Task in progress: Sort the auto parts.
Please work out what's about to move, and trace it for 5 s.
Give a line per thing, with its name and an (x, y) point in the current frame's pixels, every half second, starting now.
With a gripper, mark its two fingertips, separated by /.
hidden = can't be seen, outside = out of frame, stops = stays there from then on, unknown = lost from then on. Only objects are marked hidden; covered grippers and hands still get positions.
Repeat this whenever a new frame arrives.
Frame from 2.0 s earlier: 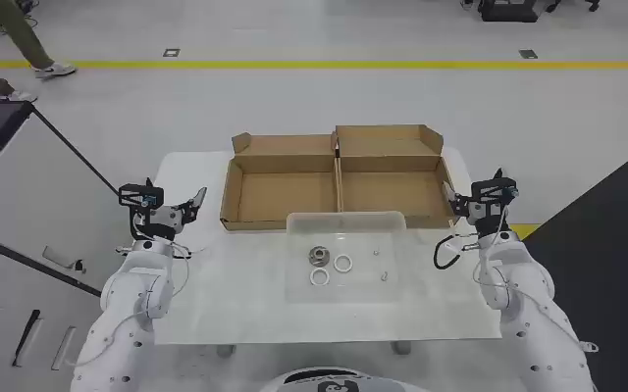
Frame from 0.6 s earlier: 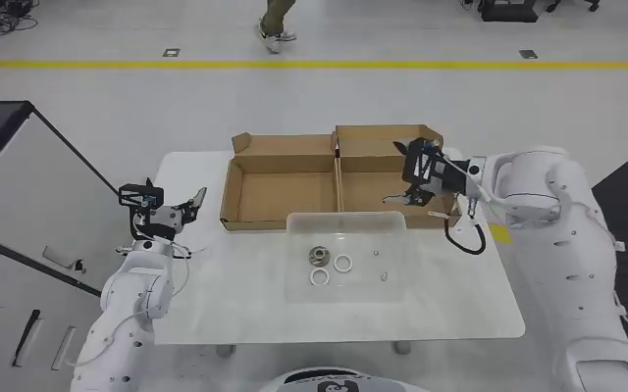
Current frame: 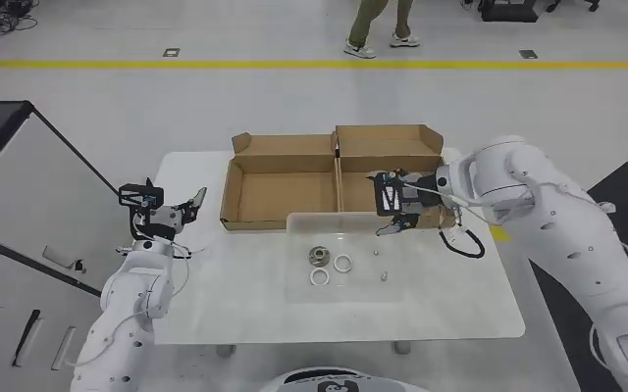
robot's right gripper: (378, 238)/(372, 173) (383, 269)/(364, 206) (399, 278)/(374, 220) (397, 282)/(371, 226) (398, 273)/(373, 219) (396, 273)/(372, 219) (395, 279)/(369, 225) (394, 279)/(372, 227) (386, 279)/(373, 239) (392, 285)/(380, 241) (392, 286)/(384, 256)

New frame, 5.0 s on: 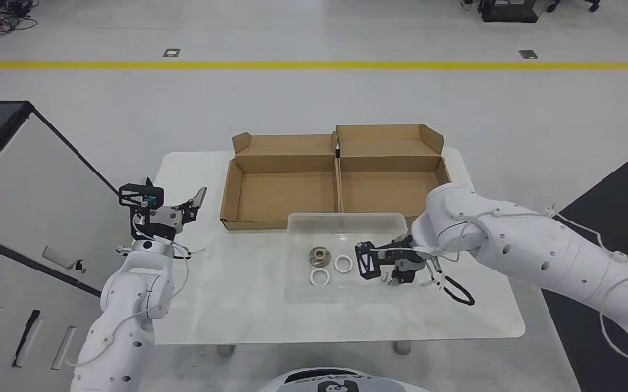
silver hex bolt: (385, 277) (385, 278) (385, 278) (385, 278) (385, 278) (385, 279) (385, 280) (386, 279) (387, 274) (388, 261) (377, 247)
robot's right gripper: (392, 286)/(384, 256) (393, 286)/(387, 257) (392, 288)/(387, 261) (393, 287)/(387, 261) (391, 286)/(385, 261) (390, 285)/(384, 264) (388, 283)/(384, 268) (386, 277)/(386, 276) (386, 273)/(386, 272) (390, 251)/(389, 251) (382, 237)/(381, 237)

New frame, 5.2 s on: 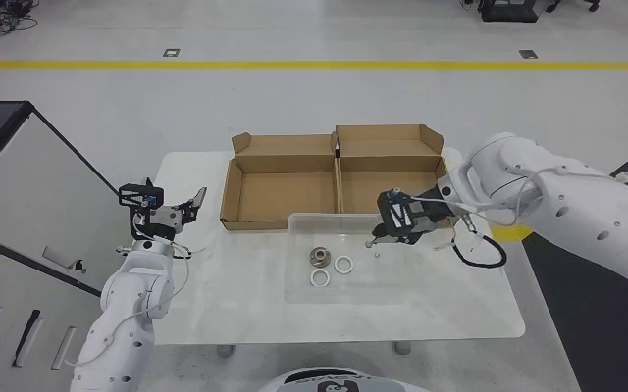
silver hex bolt: (371, 243) (355, 237) (351, 219) (359, 208) (363, 206) (363, 206) (358, 198) (349, 184) (341, 169) (350, 167) (374, 176)
robot's right gripper: (373, 235)/(373, 234) (357, 230)/(357, 230) (351, 213)/(351, 212) (368, 200)/(367, 199) (368, 200)/(368, 199) (368, 200)/(368, 199) (367, 191)/(367, 190) (351, 193)/(351, 192) (336, 168)/(336, 167) (378, 138)/(378, 137) (388, 162)/(388, 161)

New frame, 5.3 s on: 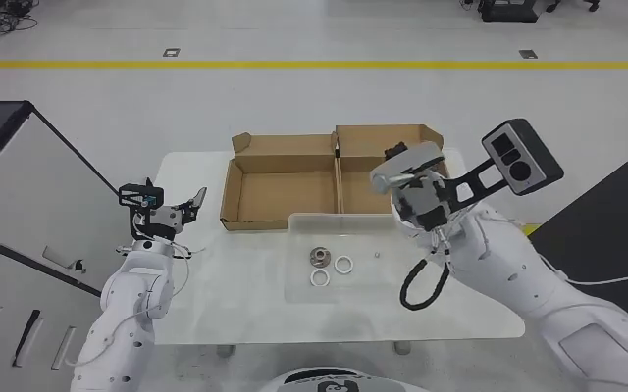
silver hex bolt: (391, 181) (391, 196) (372, 198) (360, 195) (360, 195) (319, 211) (379, 180) (387, 177) (409, 170) (414, 168) (406, 164)
robot's right gripper: (397, 170)/(397, 168) (445, 178)/(444, 177) (345, 197)/(345, 196) (407, 165)/(406, 164) (363, 183)/(362, 182) (328, 198)/(327, 197) (381, 173)/(380, 172) (380, 173)/(379, 172) (409, 167)/(407, 166) (409, 166)/(408, 165) (403, 163)/(402, 163)

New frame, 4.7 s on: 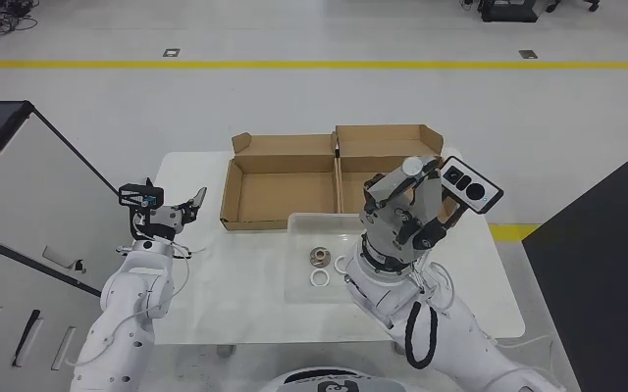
silver hex bolt: (413, 168) (401, 161) (389, 155) (373, 150) (371, 150) (375, 149) (394, 154) (415, 169) (422, 184) (421, 194) (421, 196)
robot's right gripper: (409, 166)/(408, 165) (415, 159)/(414, 159) (413, 148)/(413, 148) (378, 144)/(378, 143) (372, 144)/(372, 144) (381, 143)/(382, 142) (400, 146)/(400, 145) (418, 163)/(419, 163) (427, 178)/(427, 178) (423, 189)/(423, 189) (424, 194)/(424, 194)

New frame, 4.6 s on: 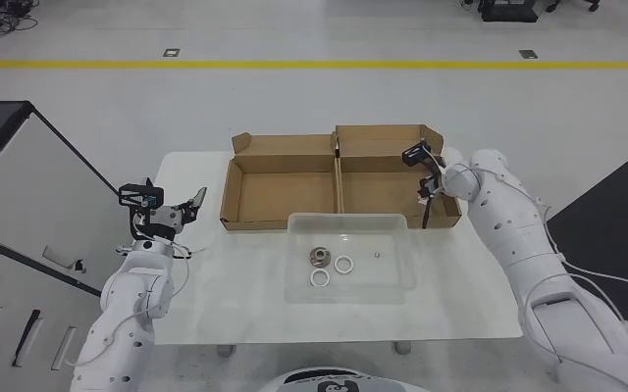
robot's right gripper: (423, 190)/(423, 190) (424, 195)/(424, 195) (414, 200)/(437, 186) (403, 191)/(442, 164) (398, 188)/(434, 156) (378, 188)/(409, 152) (368, 208)/(394, 164) (374, 222)/(397, 177) (367, 254)/(382, 199) (371, 280)/(382, 223) (373, 288)/(386, 234)

